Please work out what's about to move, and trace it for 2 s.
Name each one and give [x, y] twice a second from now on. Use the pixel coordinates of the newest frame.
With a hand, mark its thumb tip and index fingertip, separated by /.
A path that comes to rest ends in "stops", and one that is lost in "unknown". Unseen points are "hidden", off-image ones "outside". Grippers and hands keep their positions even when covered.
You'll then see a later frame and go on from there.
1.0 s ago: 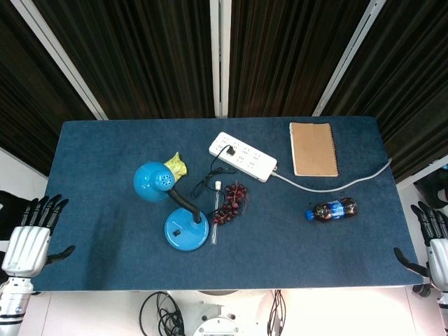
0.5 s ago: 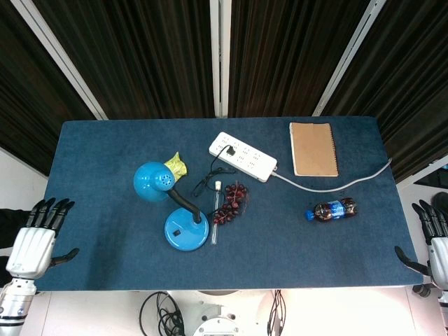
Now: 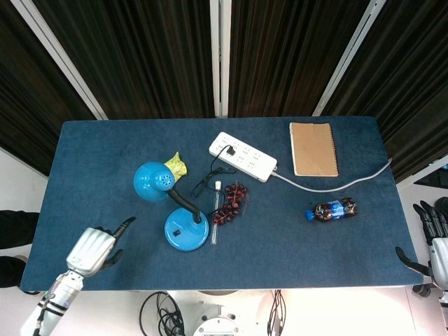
left robot hand: [122, 251]/[134, 218] [150, 255]/[169, 227] [152, 258]/[174, 231] stops

